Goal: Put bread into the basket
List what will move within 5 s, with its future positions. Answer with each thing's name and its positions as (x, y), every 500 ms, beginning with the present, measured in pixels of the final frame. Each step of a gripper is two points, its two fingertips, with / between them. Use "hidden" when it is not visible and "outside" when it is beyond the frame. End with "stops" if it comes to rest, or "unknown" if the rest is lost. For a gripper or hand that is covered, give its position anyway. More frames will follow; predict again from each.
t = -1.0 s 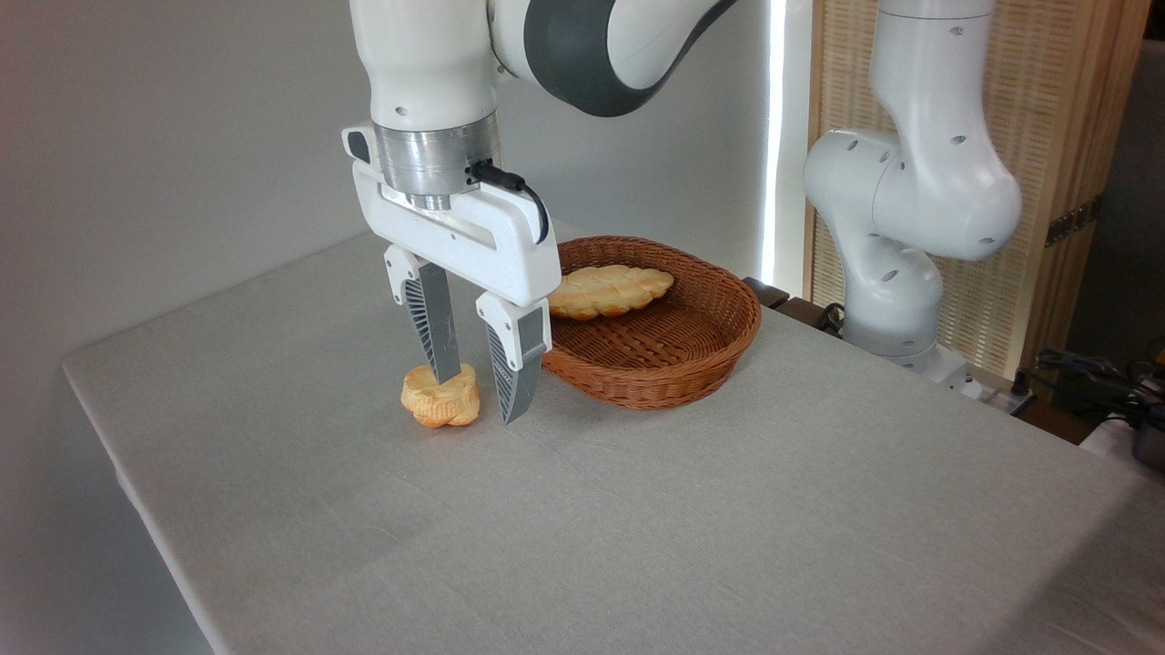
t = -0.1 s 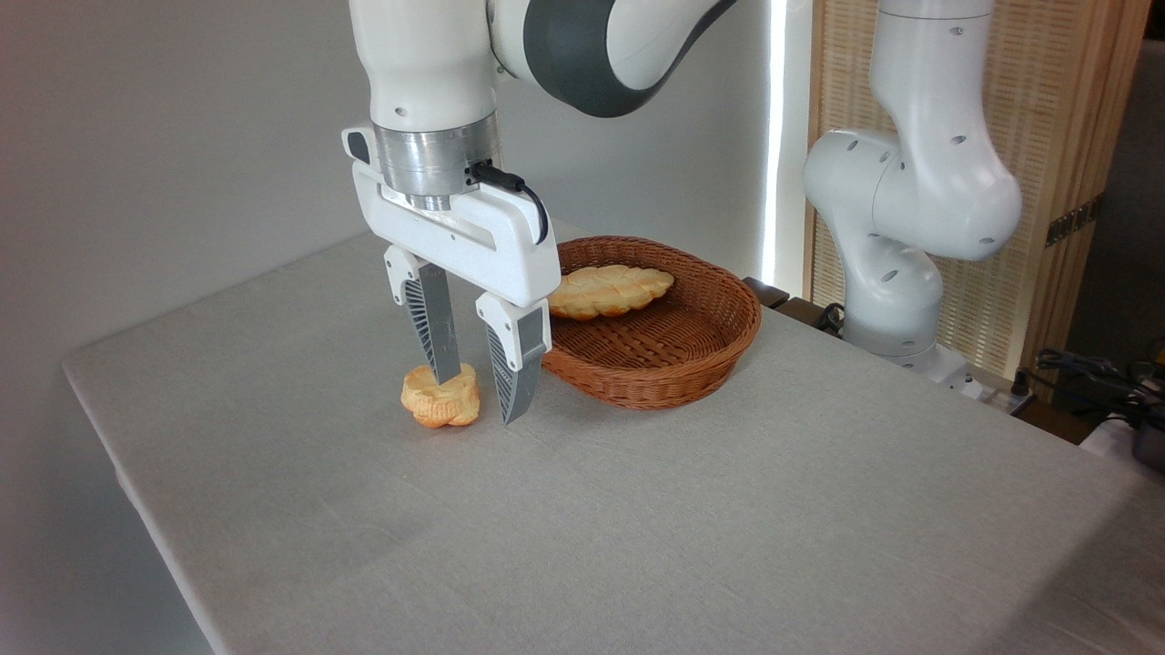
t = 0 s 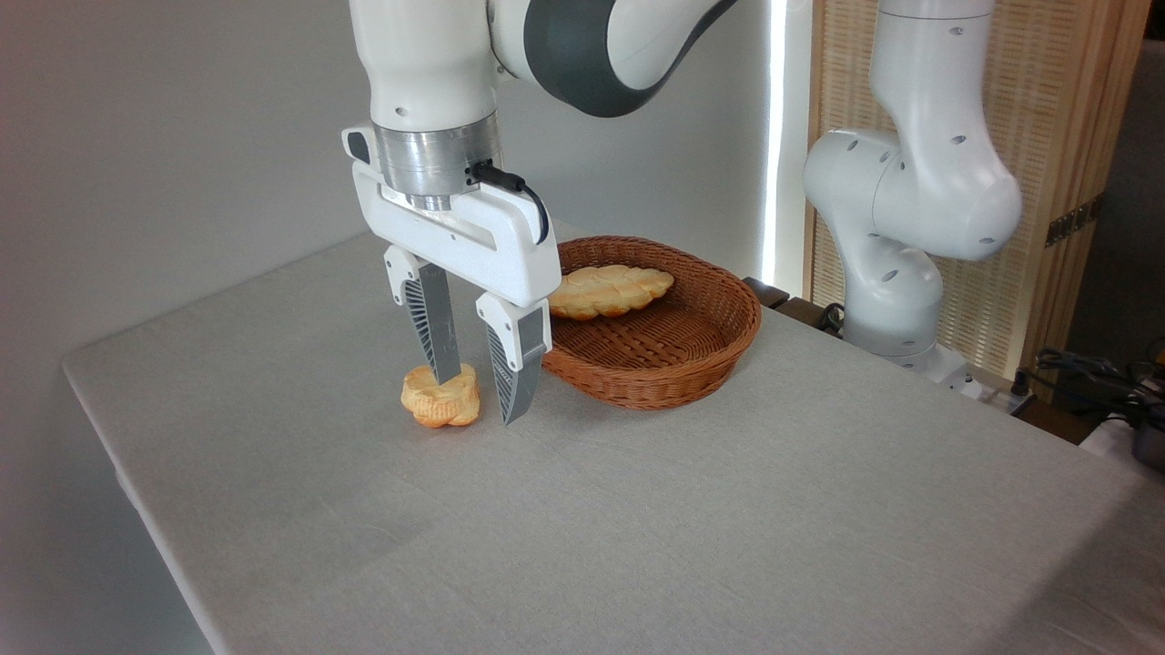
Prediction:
round golden bread bun: (440, 395) (440, 395) (440, 395) (440, 395) (440, 395) (440, 395) (440, 395) (440, 395) (450, 371) (466, 332) (482, 293)
robot gripper: (448, 380)/(513, 420) (448, 380)/(513, 420) (447, 379)/(511, 419) (441, 370)/(501, 411) (436, 362)/(491, 403) (431, 357)/(478, 399) (427, 370)/(456, 410) (427, 377)/(447, 414) (435, 355)/(455, 387) (448, 315)/(471, 345) (461, 275)/(486, 302)

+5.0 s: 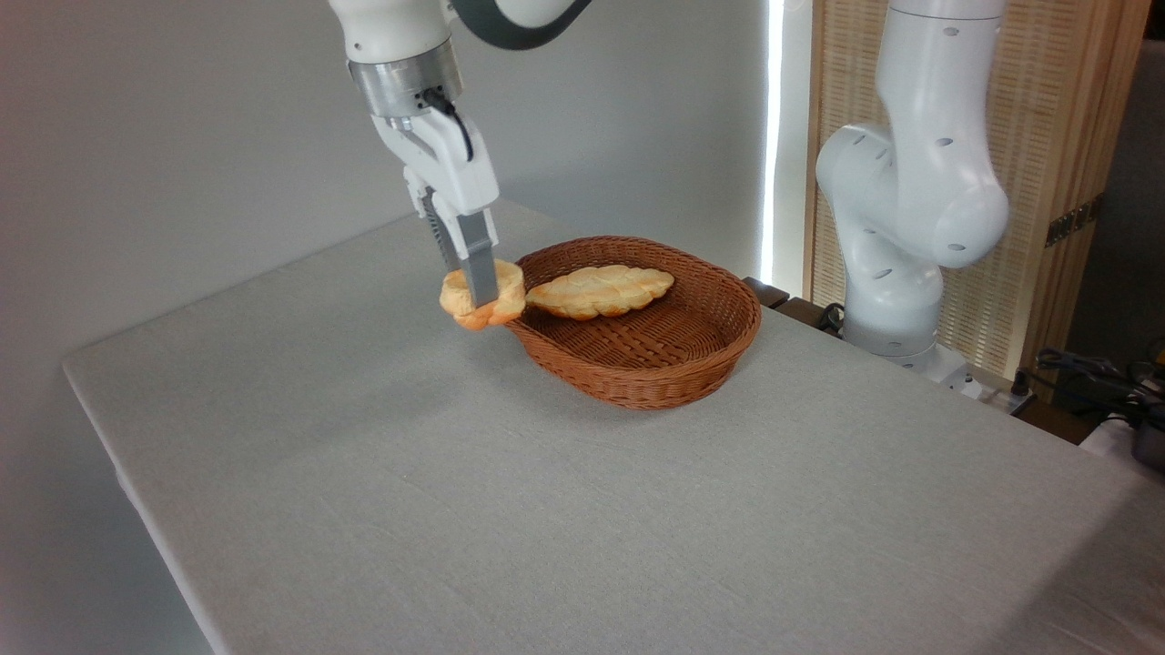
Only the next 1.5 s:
round golden bread bun: (482, 293) (559, 276) (582, 291) (581, 327)
robot gripper: (461, 275)/(486, 302) (537, 259)/(565, 282) (549, 254)/(582, 277) (519, 258)/(553, 286)

